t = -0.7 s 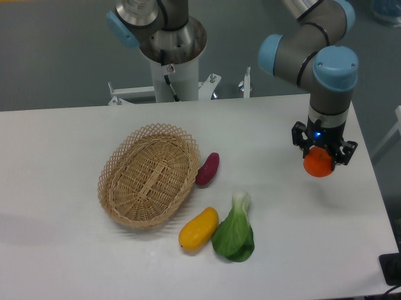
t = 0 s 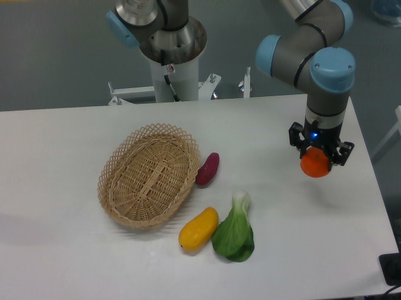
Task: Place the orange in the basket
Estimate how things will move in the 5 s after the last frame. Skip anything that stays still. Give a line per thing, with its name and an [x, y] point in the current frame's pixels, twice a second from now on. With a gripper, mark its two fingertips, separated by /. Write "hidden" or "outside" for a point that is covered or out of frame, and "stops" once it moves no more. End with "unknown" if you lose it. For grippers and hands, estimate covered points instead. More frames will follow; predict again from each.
orange: [315, 163] [291, 172] [263, 181] [224, 187] [184, 188] [165, 188] [161, 190] stops
gripper: [328, 166]/[305, 157] [314, 172]/[291, 163] [271, 187]/[250, 177] [230, 193]/[211, 181] [192, 192]/[175, 179] [169, 190]/[152, 178] [167, 191]/[142, 173] [192, 190]/[164, 174] [246, 182]/[215, 168] [312, 180]/[277, 168] [340, 164]/[306, 150]

